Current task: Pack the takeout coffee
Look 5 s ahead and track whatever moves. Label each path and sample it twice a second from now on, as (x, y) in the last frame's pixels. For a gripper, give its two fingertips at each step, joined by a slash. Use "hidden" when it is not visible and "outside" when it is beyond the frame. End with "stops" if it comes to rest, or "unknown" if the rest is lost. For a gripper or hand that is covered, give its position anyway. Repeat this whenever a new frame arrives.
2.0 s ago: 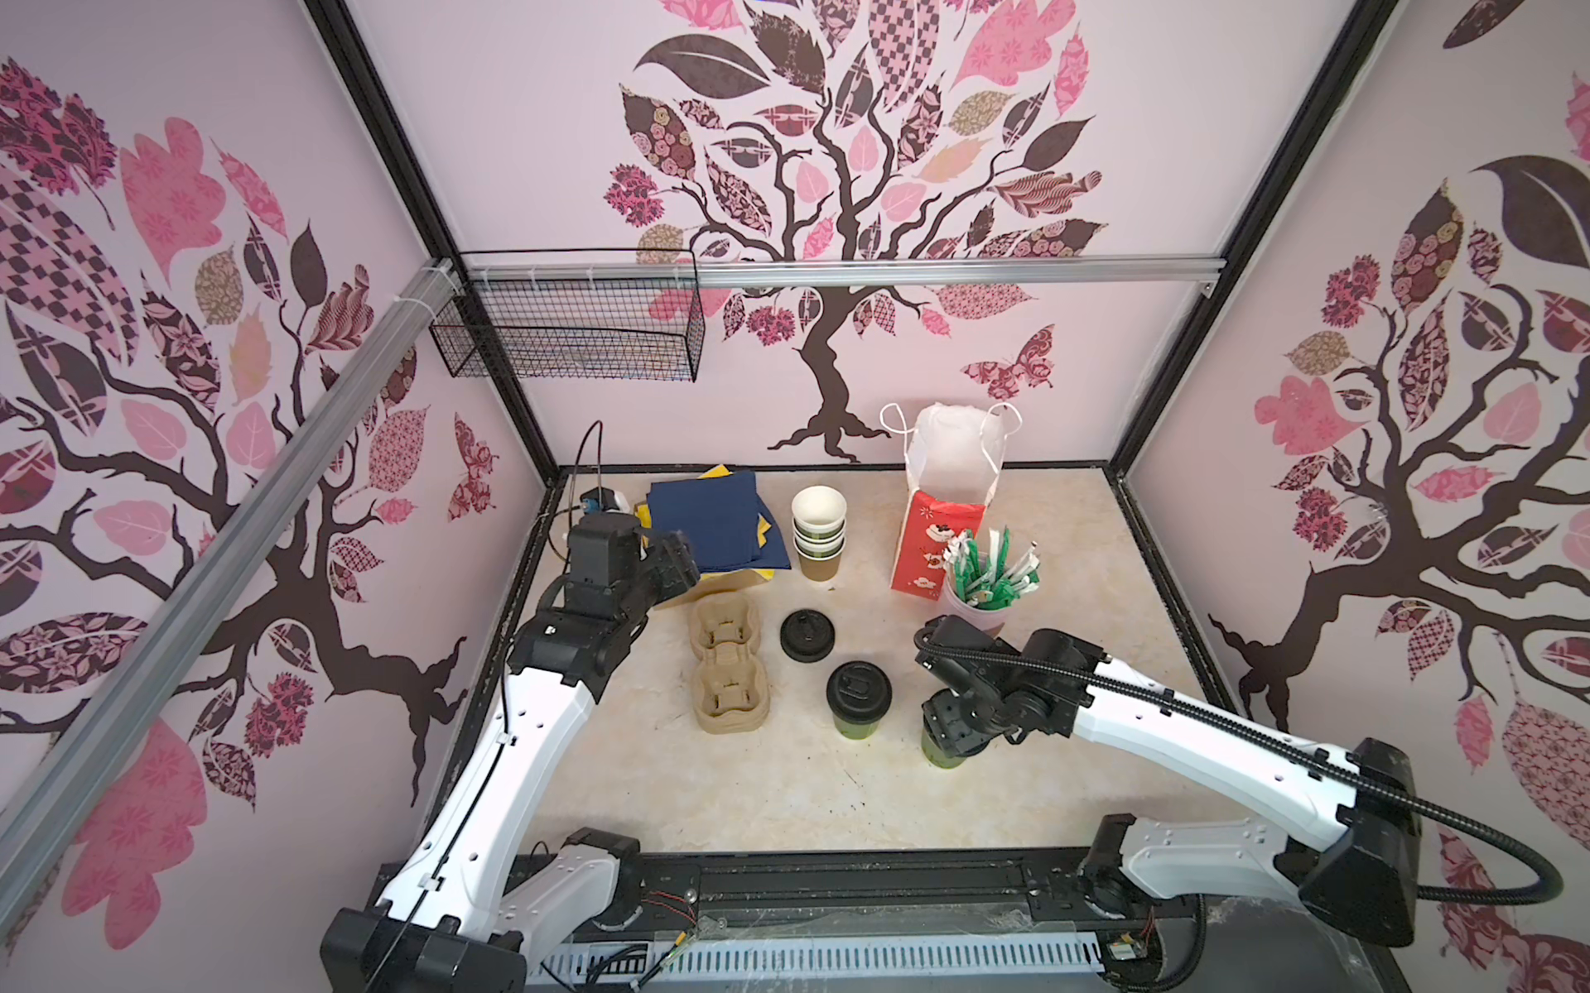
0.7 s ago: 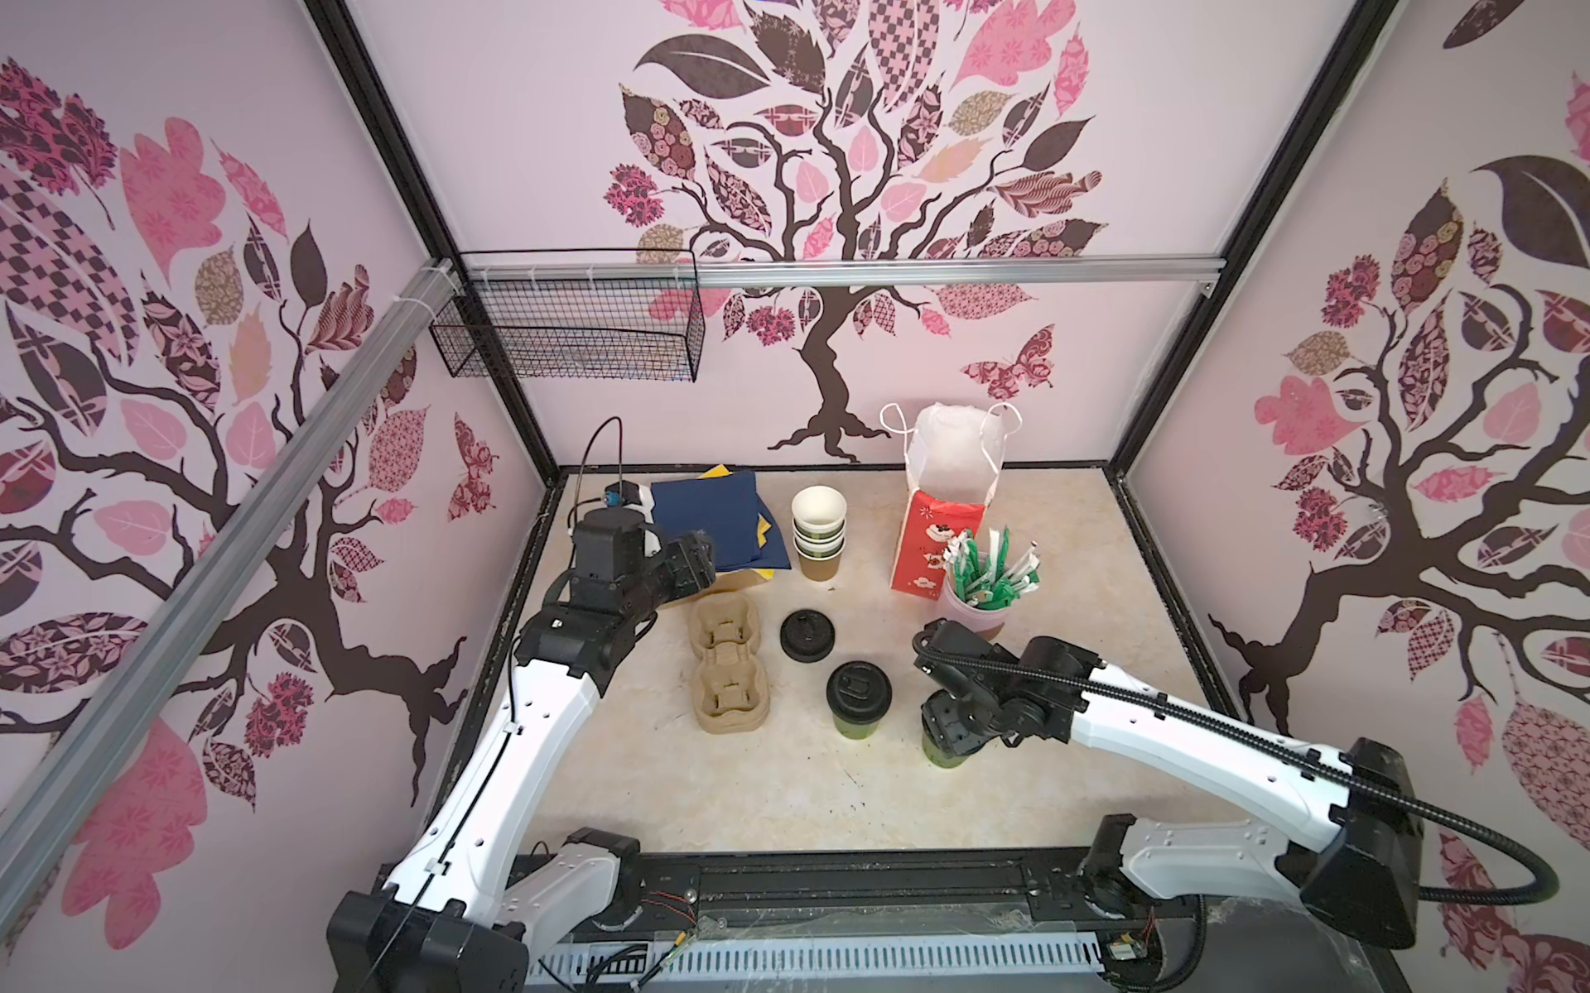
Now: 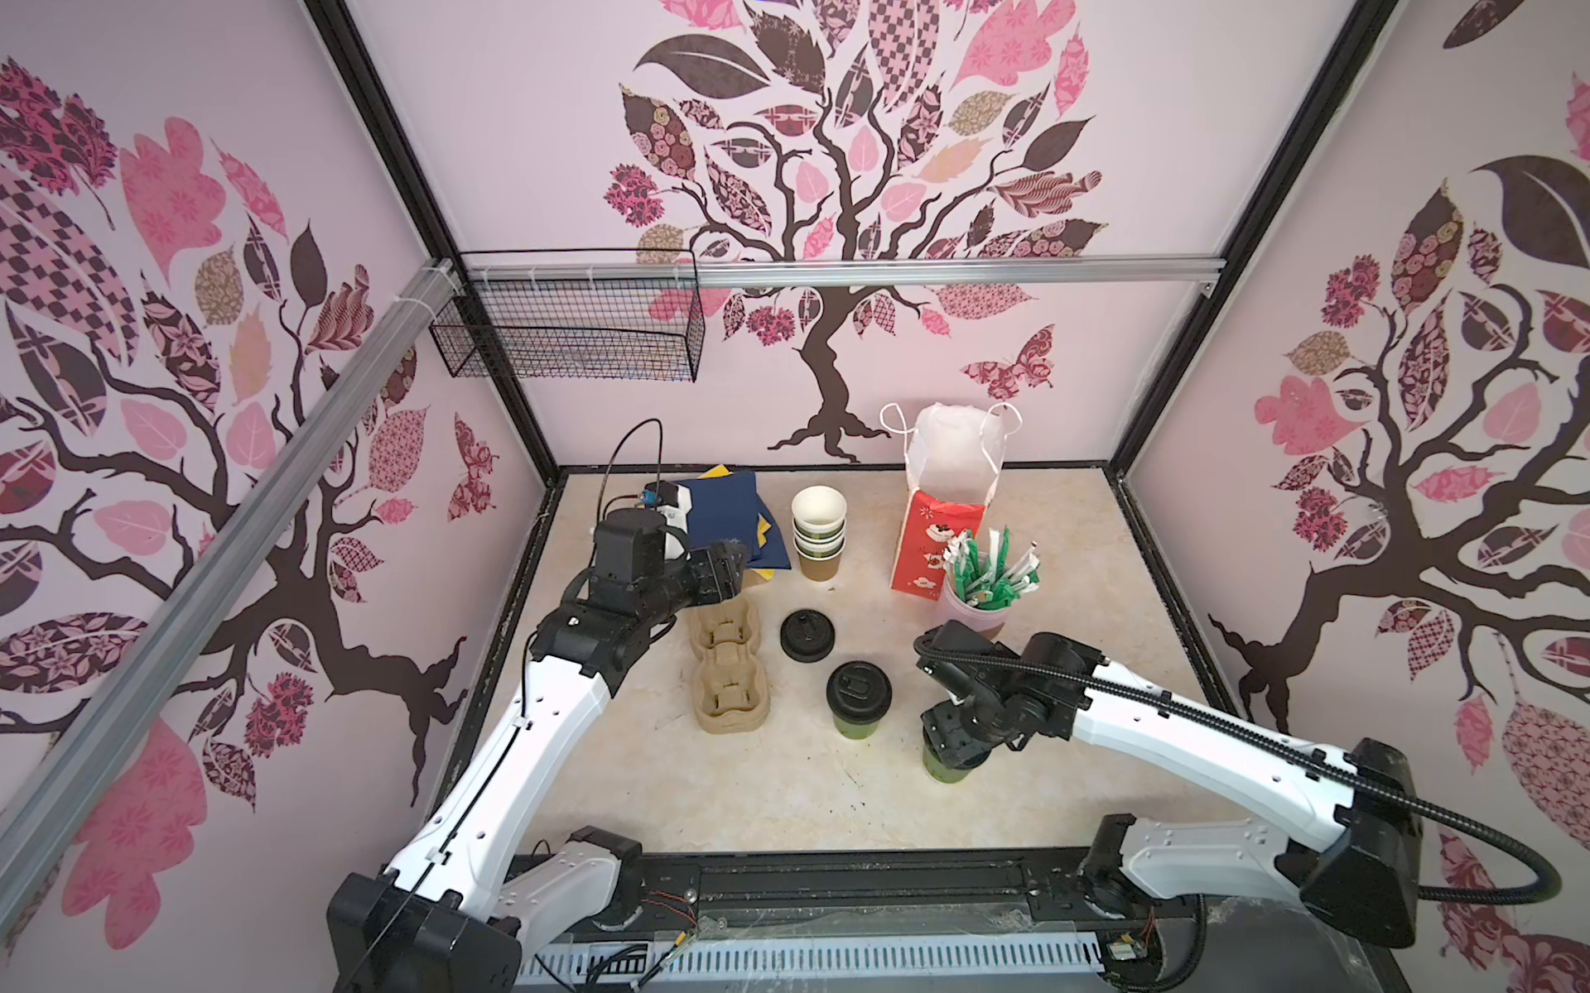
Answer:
robot's left gripper: (706, 559)/(747, 553) (708, 559)/(748, 553) (760, 561)/(795, 565) (908, 669)/(927, 693) (944, 692)/(958, 713) (949, 697)/(963, 715) stops
robot's right gripper: (935, 743)/(981, 720) (930, 738)/(979, 715) (944, 703)/(993, 687) (999, 735)/(1036, 737) (996, 761)/(1024, 765) (988, 774)/(1015, 778) (982, 772)/(1008, 776) (981, 751)/(1007, 756) (981, 736)/(998, 740) (981, 745)/(993, 747) (992, 731)/(1010, 736)

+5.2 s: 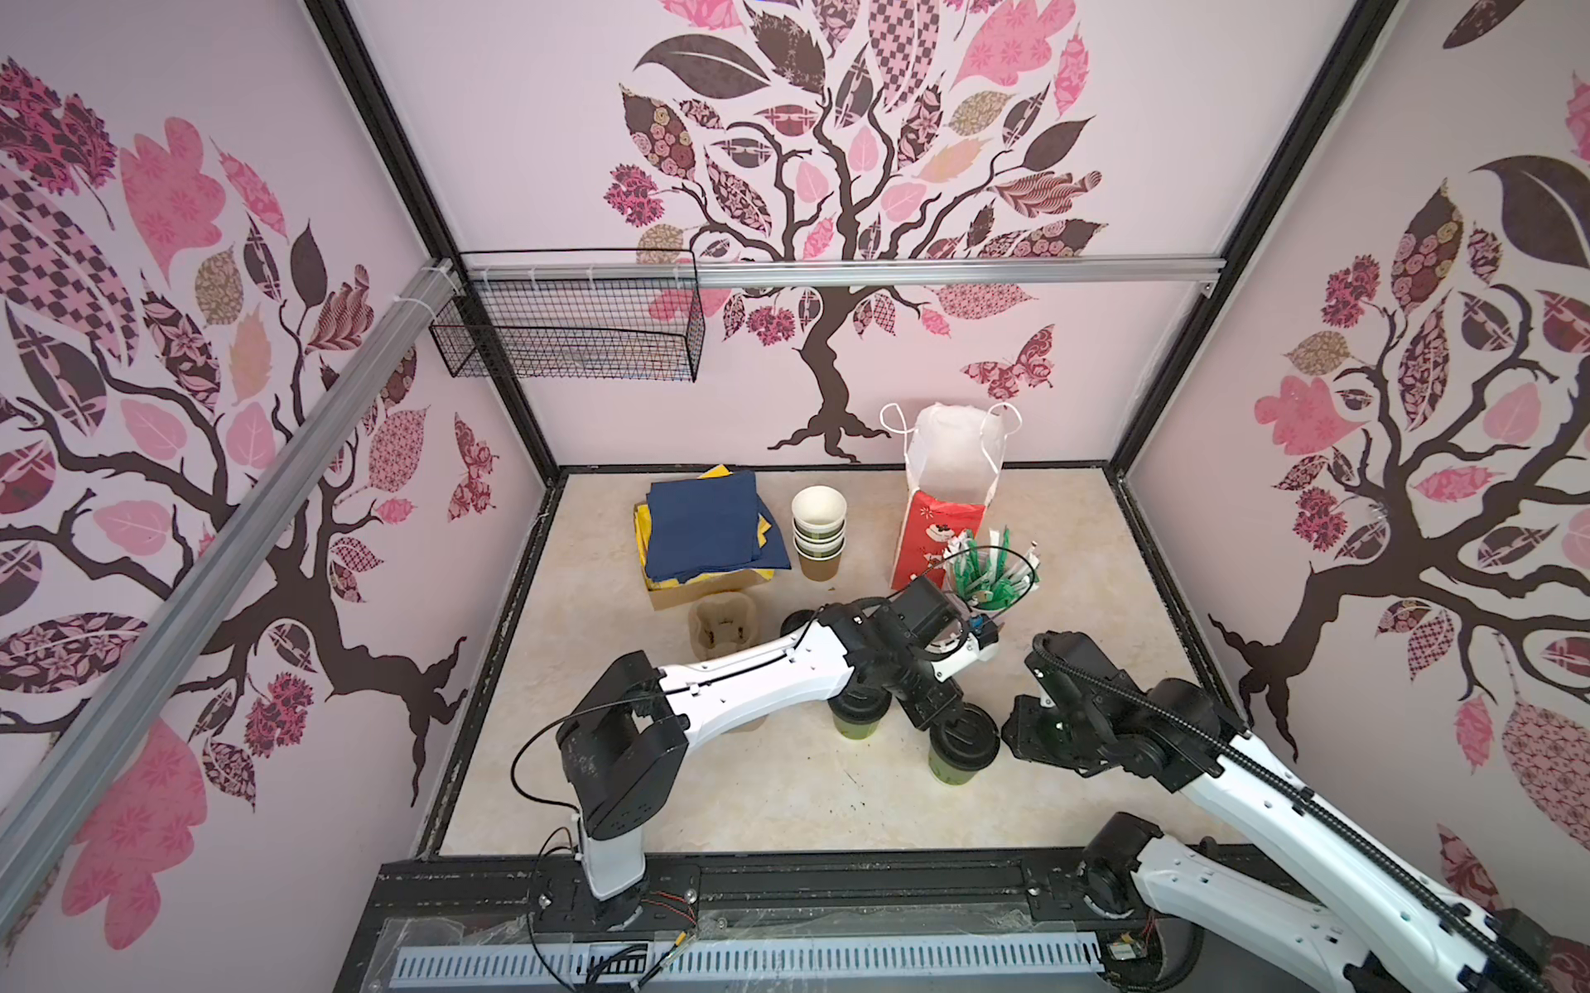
robot's right gripper: (1003, 734)/(1021, 738) (999, 738)/(1014, 742) (999, 723)/(1009, 726) (995, 727)/(999, 728) (993, 728)/(997, 730) (1002, 717)/(1016, 721) (998, 765)/(1018, 770) (987, 769)/(1009, 776) (976, 769)/(996, 777) stops

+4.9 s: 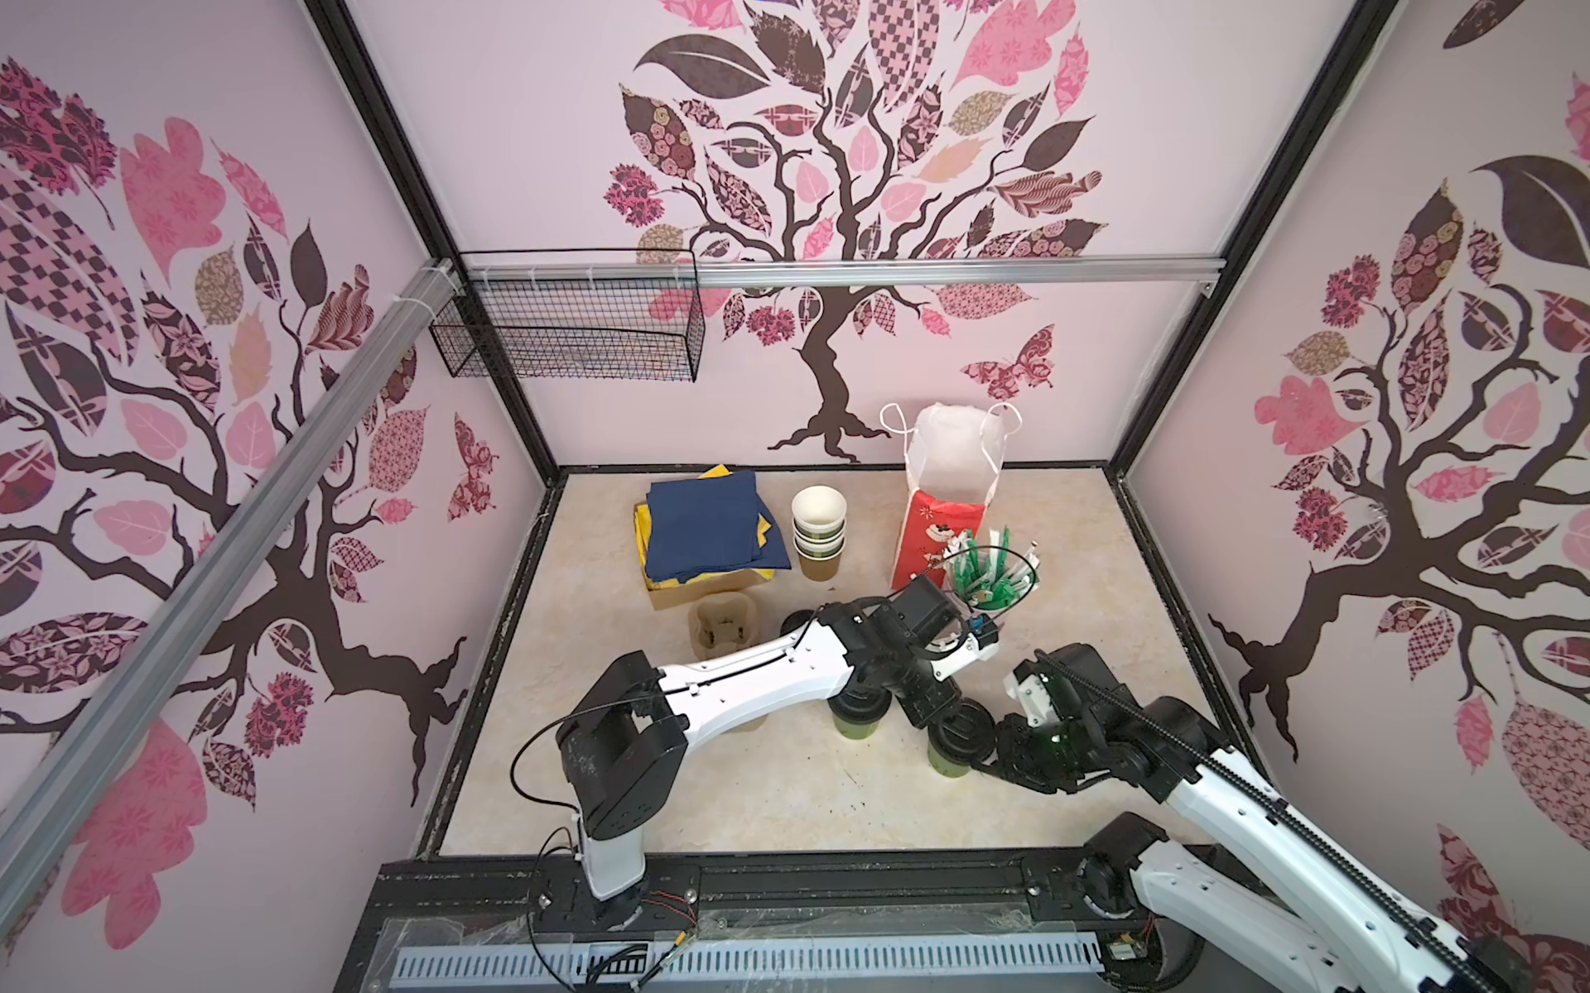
robot's left gripper: (948, 701)/(954, 710) (948, 700)/(954, 709) (946, 698)/(954, 711) (944, 696)/(956, 715) (953, 656)/(968, 677) (883, 565)/(912, 584) (830, 541)/(865, 550) (755, 536)/(790, 533) (668, 598)/(703, 586) (666, 635)/(698, 625) (677, 628)/(707, 618)
robot's right gripper: (973, 764)/(991, 771) (971, 763)/(988, 770) (975, 730)/(1000, 740) (986, 725)/(1014, 735) (1004, 698)/(1034, 707) (1028, 626)/(1063, 633) (1000, 548)/(1037, 551) (933, 553)/(967, 550) (906, 575)/(937, 572) (895, 586)/(927, 581) (936, 545)/(977, 544)

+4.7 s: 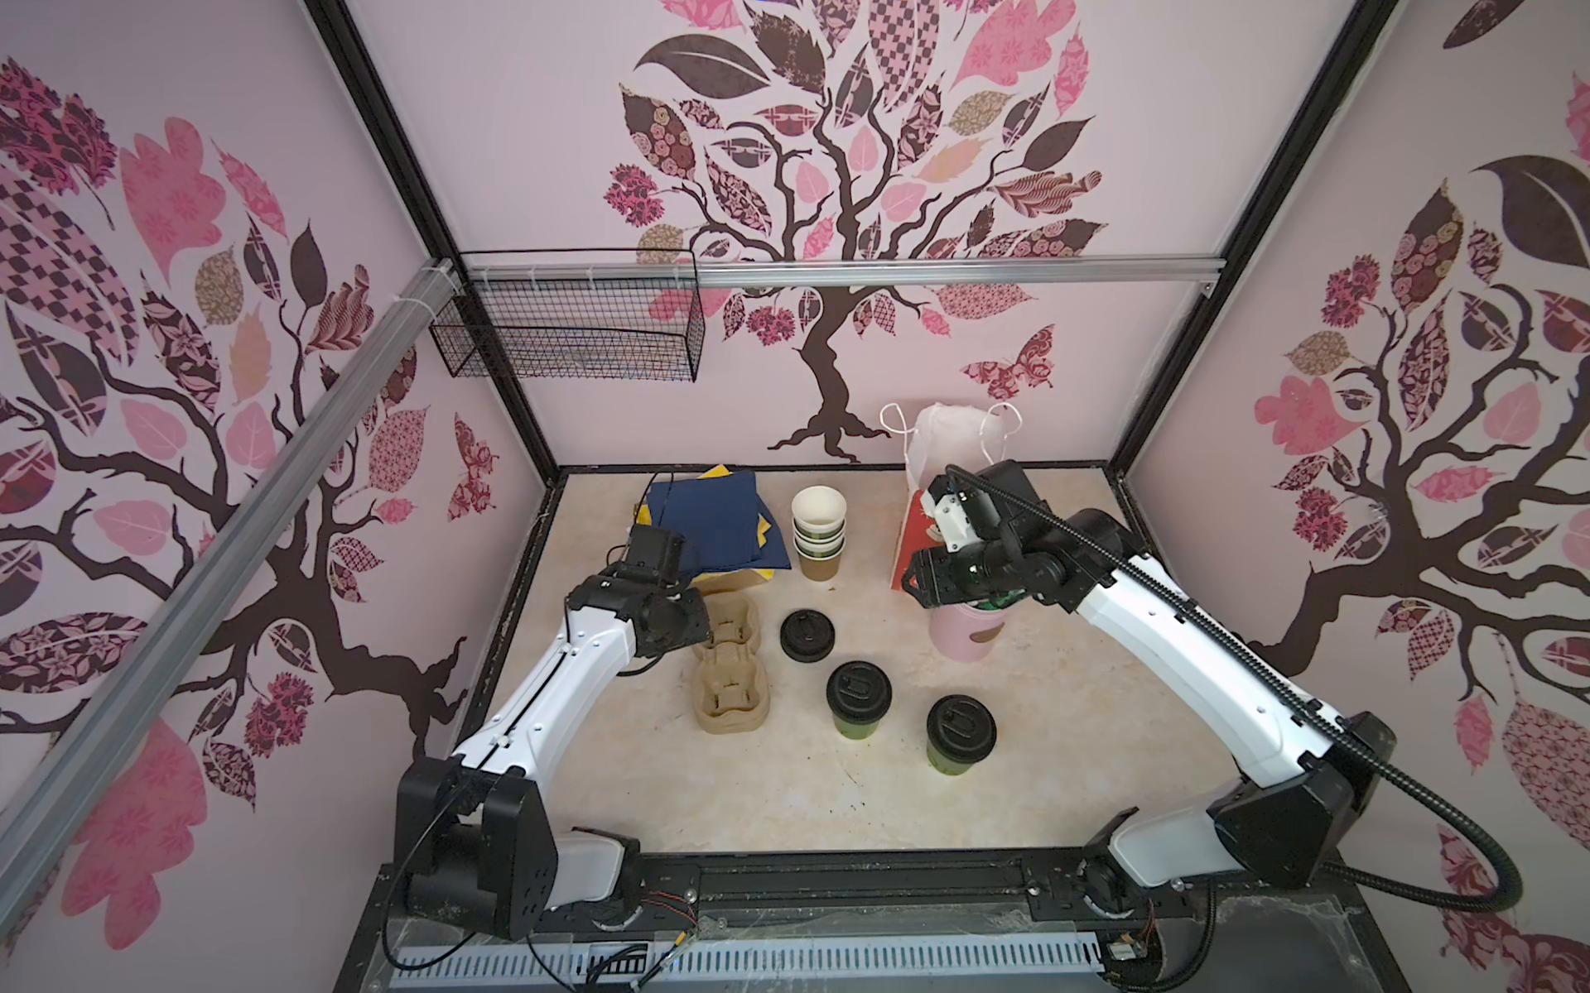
pink cup of straws: (974, 608) (974, 608) (974, 608) (974, 608) (974, 608) (981, 611) (1006, 588) (1050, 577) stops
robot's left gripper: (674, 634)/(704, 624) (681, 620)/(711, 611) (711, 593)/(741, 586) (716, 586)/(746, 579) (715, 582)/(745, 575) (714, 581)/(743, 574) (709, 579)/(738, 572) (706, 580)/(735, 573) (711, 582)/(740, 576) (743, 569)/(773, 565) (747, 552)/(776, 548)
robot's right gripper: (903, 584)/(936, 579) (966, 495)/(1011, 497) (1074, 544)/(1106, 557) (1028, 607)/(1050, 620) (1008, 593)/(1027, 606) (1013, 591)/(1025, 599) (1060, 587)/(1062, 588) (1104, 570)/(1106, 571) (1102, 561)/(1117, 570) (1129, 547)/(1149, 561) (1014, 465)/(1041, 476)

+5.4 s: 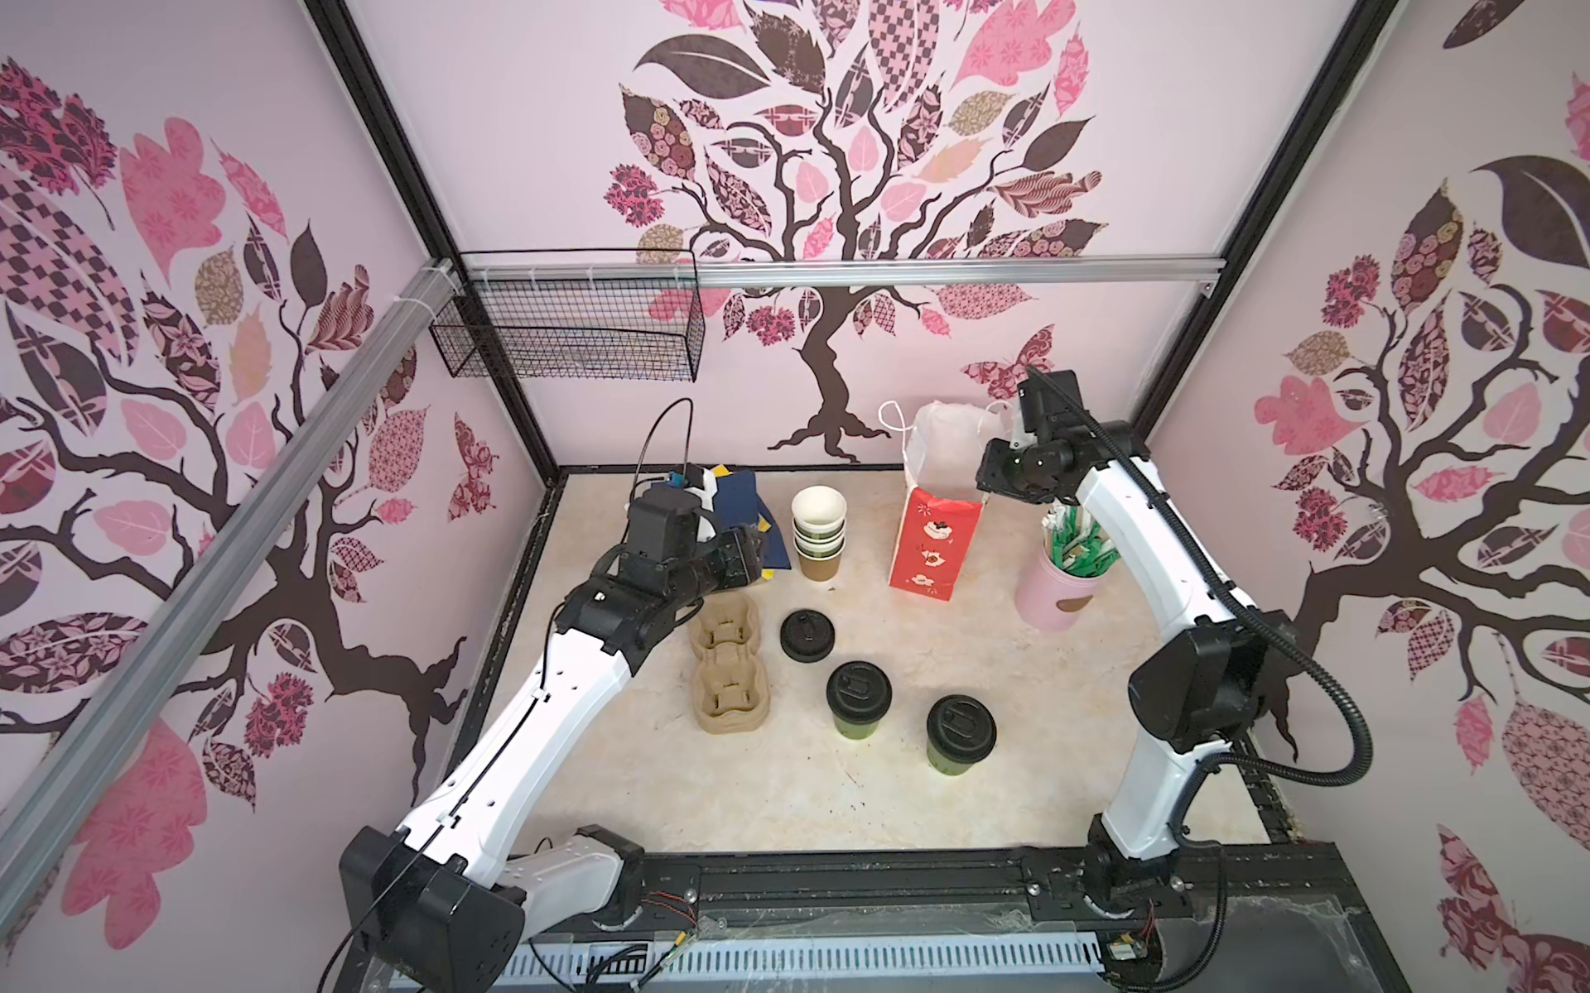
robot's left gripper: (735, 544)/(766, 539) (732, 545)/(763, 539) (729, 547)/(760, 541) (725, 550)/(756, 544) (723, 552)/(754, 545) (704, 569)/(737, 560) (628, 670)/(658, 643) (660, 697)/(689, 664) (672, 697)/(698, 667) (664, 707)/(694, 674) (682, 702)/(705, 677)
robot's right gripper: (977, 475)/(1004, 483) (994, 476)/(1003, 478) (993, 504)/(995, 504) (983, 511)/(984, 511) (975, 516)/(987, 517) (989, 478)/(1017, 483) (827, 568)/(854, 560) (757, 627)/(790, 618) (739, 634)/(773, 628) (718, 619)/(752, 613) (687, 606)/(719, 598)

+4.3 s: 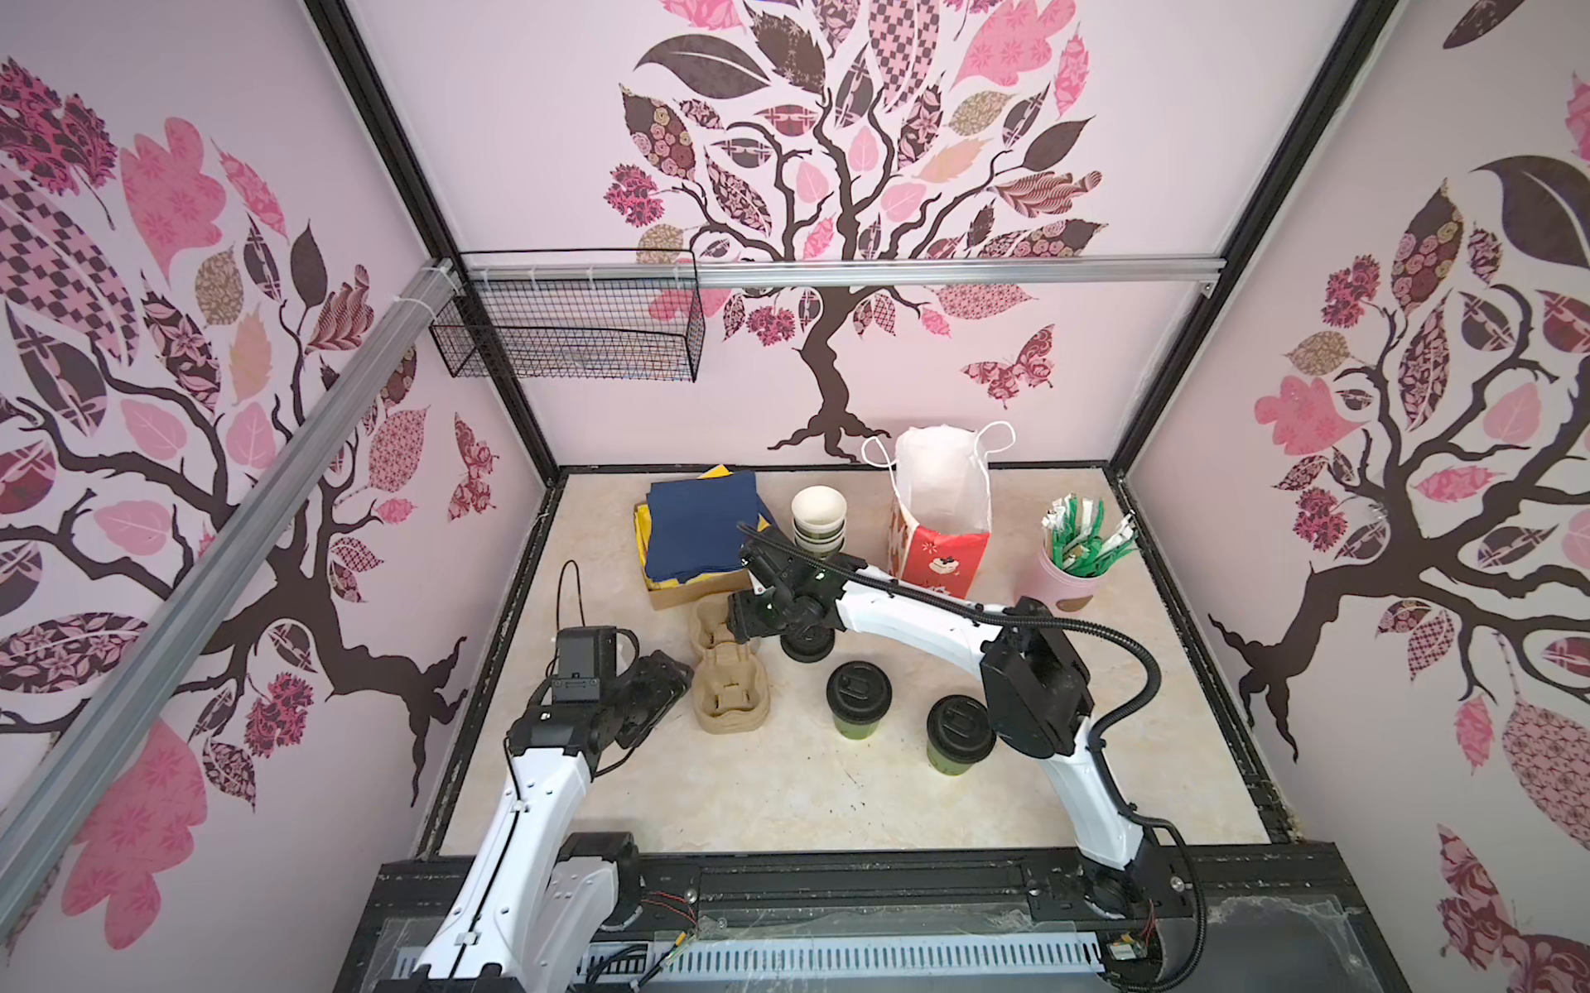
robot's left gripper: (663, 706)/(692, 673) (672, 708)/(700, 678) (698, 702)/(721, 680) (701, 706)/(727, 686) (613, 707)/(647, 673) (585, 739)/(617, 698) (582, 756)/(614, 713) stops
robot's right gripper: (726, 625)/(761, 619) (697, 616)/(729, 610) (696, 593)/(730, 583) (749, 583)/(784, 569) (764, 613)/(794, 601) (755, 639)/(787, 625) (712, 659)/(743, 639) (696, 651)/(723, 631) stops

